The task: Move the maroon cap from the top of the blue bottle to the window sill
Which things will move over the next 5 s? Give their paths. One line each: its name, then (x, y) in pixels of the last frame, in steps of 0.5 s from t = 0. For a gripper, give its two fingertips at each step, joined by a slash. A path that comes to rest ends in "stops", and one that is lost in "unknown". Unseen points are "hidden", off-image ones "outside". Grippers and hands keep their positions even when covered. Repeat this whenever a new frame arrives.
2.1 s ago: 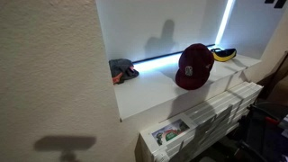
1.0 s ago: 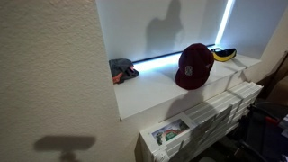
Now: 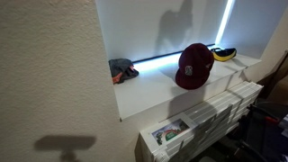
gripper: outside outside outside outside/(226, 2) (234, 15)/(215, 23) (230, 22)/(215, 32) (229, 25)/(215, 35) (214, 28)/(207, 37) (209, 32)/(203, 39) (190, 39)/(188, 46) (191, 41)/(190, 49)

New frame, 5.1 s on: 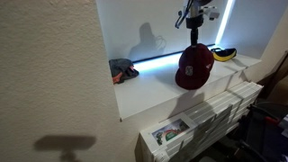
gripper: (194, 44)/(194, 50) (197, 44)/(196, 50) (185, 46)/(184, 49) (174, 49)/(174, 49) (174, 48)/(174, 49) (180, 39)/(176, 45) (187, 36)/(178, 46) (194, 36)/(184, 47) (193, 41)/(184, 51) (194, 43)/(185, 54) (196, 44)/(187, 54)

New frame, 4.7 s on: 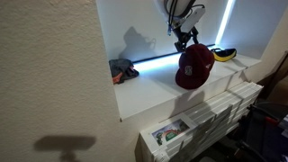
maroon baseball cap: (195, 66) (195, 66) (195, 66) (191, 64) (188, 62) (184, 42) (196, 18) (202, 17) (207, 21) (207, 38) (213, 41)
blue bottle: hidden hidden hidden hidden (193, 62) (192, 62) (197, 64) (202, 65) (207, 66) (214, 67) (221, 69)
gripper: (196, 44)/(187, 54) (196, 44)/(187, 54) (195, 45)/(188, 54) (192, 46)/(190, 49) (190, 46)/(188, 47) (188, 25)/(186, 26) outside outside (213, 7)/(211, 7) (210, 29)/(209, 28) (217, 35)/(216, 34)

